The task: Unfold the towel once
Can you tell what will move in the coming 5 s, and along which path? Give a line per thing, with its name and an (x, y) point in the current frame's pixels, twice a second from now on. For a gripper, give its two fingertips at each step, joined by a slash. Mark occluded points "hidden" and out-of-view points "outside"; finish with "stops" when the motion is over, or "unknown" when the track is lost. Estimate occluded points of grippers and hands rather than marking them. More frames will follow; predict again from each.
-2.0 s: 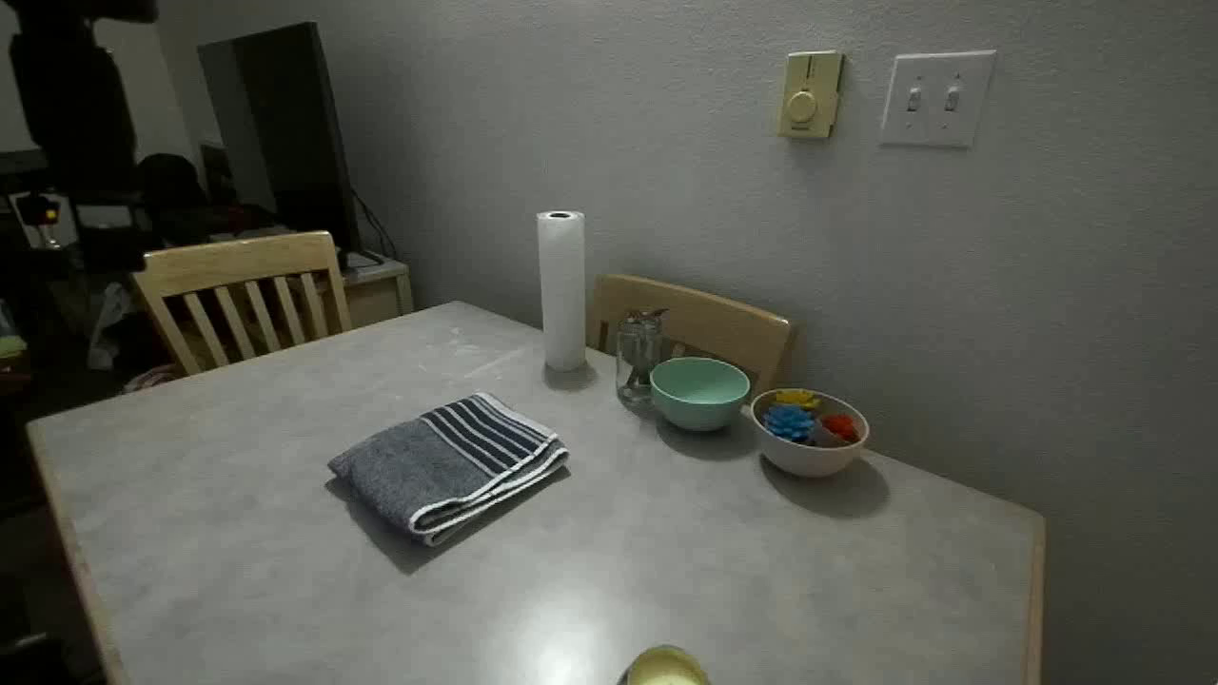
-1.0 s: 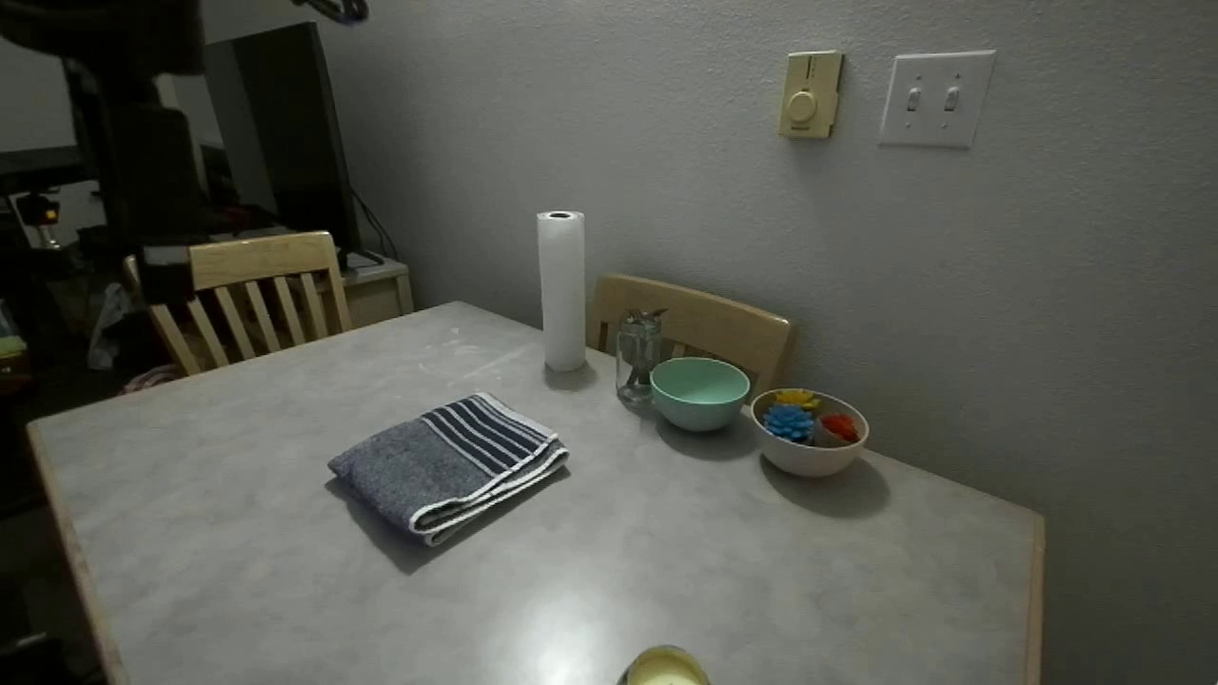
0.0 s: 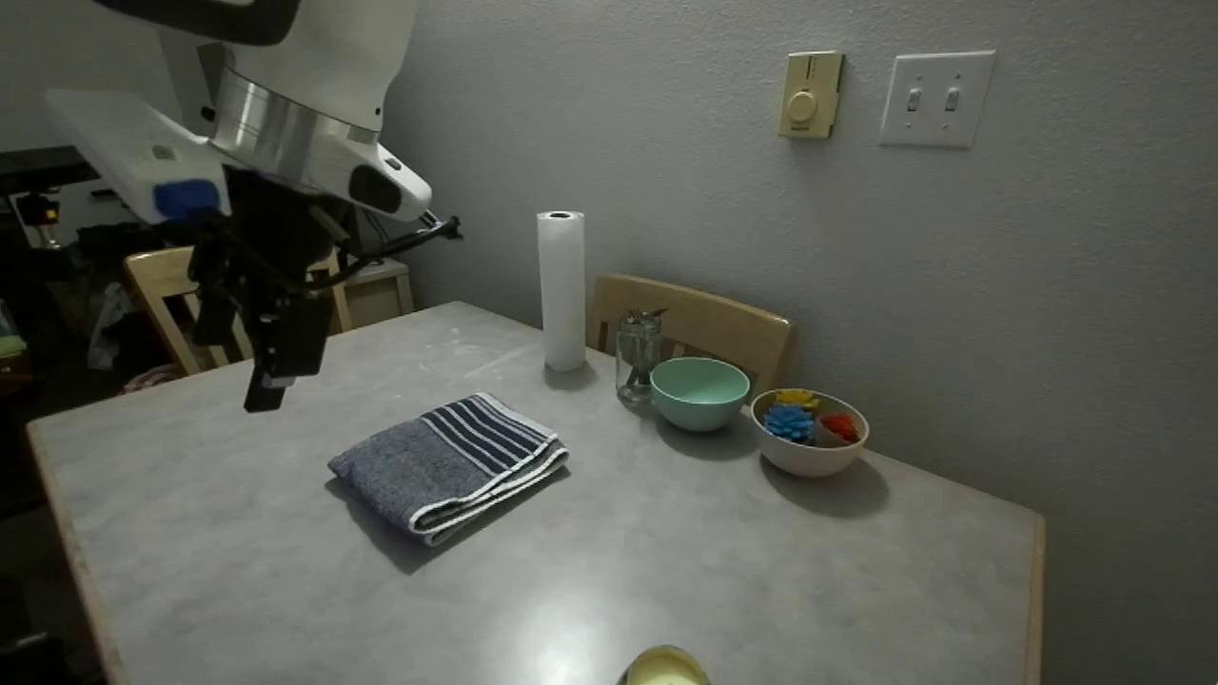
gripper: (266, 406)/(215, 347) (314, 454)/(301, 394) (345, 476)/(335, 419) (371, 486)/(356, 426) (382, 552)/(365, 479) (387, 554)/(360, 485) (390, 551)/(362, 483) (390, 553)/(362, 484) (408, 548)/(375, 484) (424, 538)/(389, 477) (421, 553)/(390, 489)

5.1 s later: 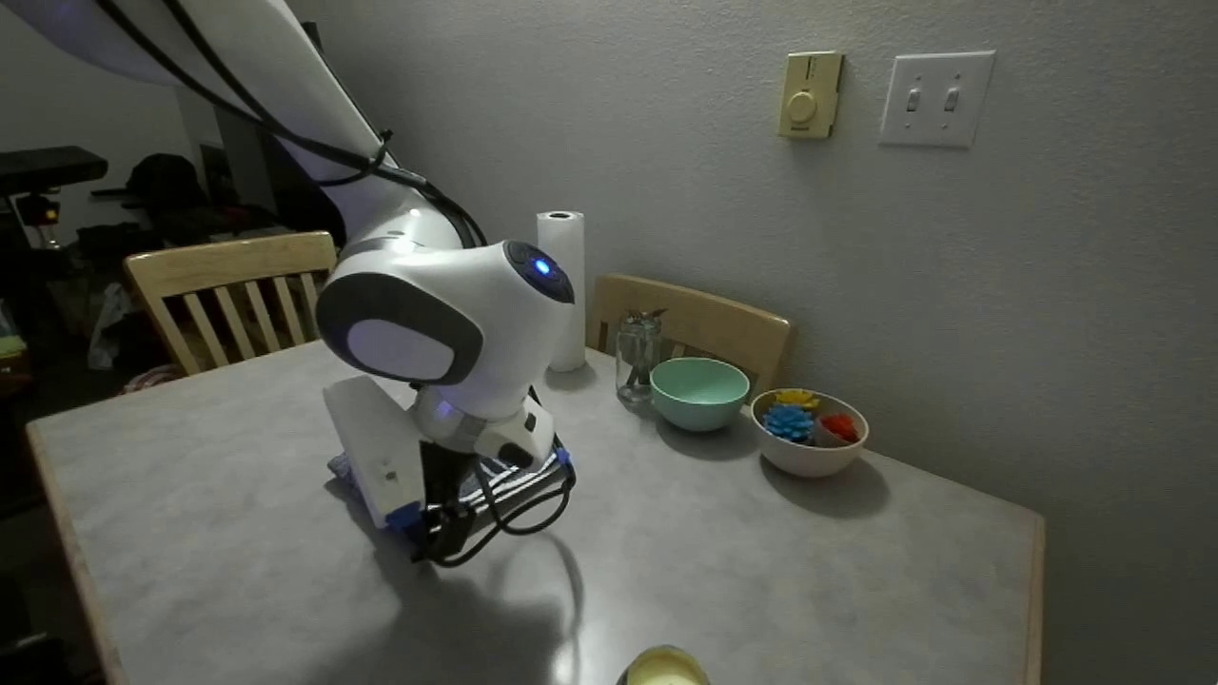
gripper: (421, 555)/(391, 490) (424, 540)/(393, 478) (416, 531)/(385, 471) (416, 520)/(383, 464) (416, 512)/(382, 457) (405, 517)/(374, 462) (393, 509)/(379, 483) (387, 498)/(385, 496) (404, 508)/(402, 506) (408, 463)/(406, 463) (396, 392)/(394, 392)

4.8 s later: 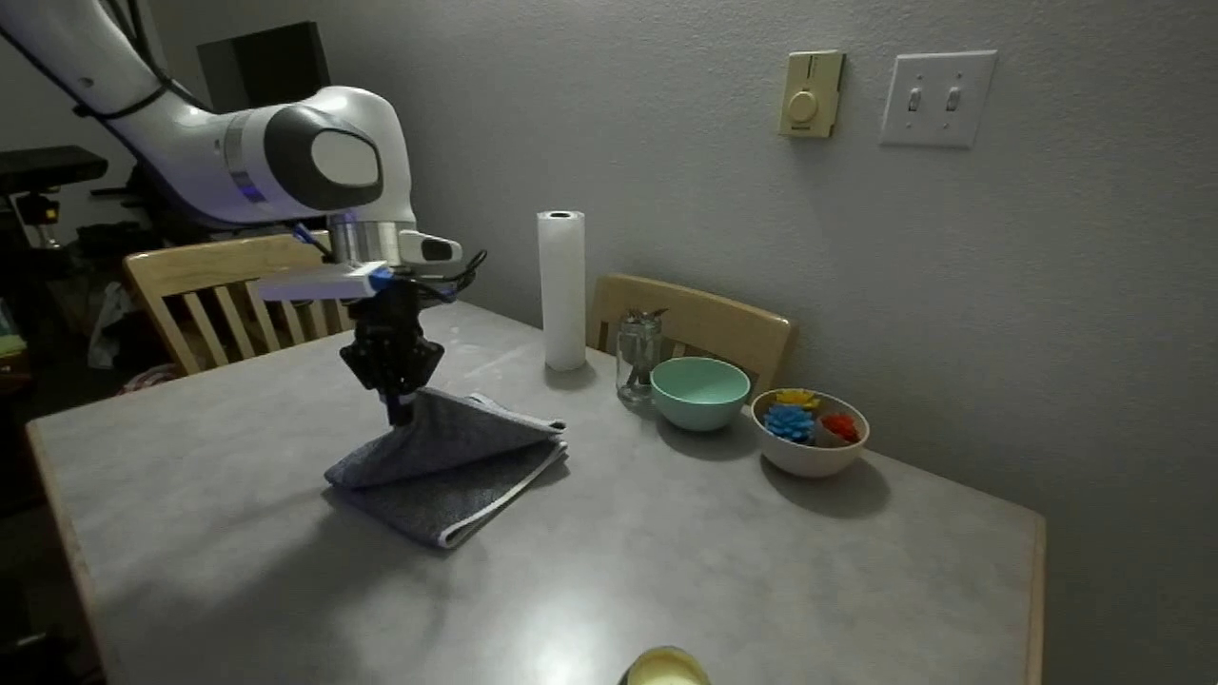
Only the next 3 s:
gray towel with white stripes: (442, 464) (430, 440) (416, 435) (394, 448) (373, 460) stops
gripper: (405, 420)/(403, 420) (363, 371)/(360, 371) (318, 364)/(315, 364) (272, 392)/(269, 391) (248, 417)/(227, 416) (320, 420)/(262, 422) (438, 400)/(365, 409)

